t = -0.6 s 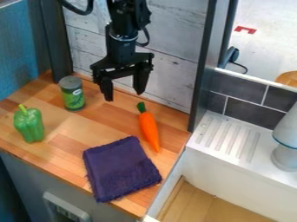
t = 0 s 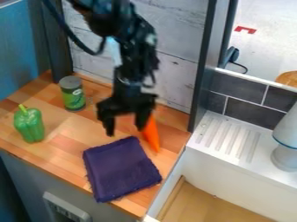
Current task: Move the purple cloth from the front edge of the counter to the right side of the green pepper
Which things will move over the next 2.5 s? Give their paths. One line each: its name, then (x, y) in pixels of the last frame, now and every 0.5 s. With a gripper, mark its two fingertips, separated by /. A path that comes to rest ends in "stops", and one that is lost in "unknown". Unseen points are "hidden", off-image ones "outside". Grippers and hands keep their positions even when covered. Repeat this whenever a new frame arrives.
purple cloth: (121, 169) (121, 168) (121, 167) (112, 159) (95, 146) (82, 135)
black robot gripper: (110, 136)/(140, 130) (116, 146)/(145, 141) (122, 157)/(151, 152) (114, 153)/(142, 148) (97, 140)/(124, 134) (84, 130)/(110, 122)

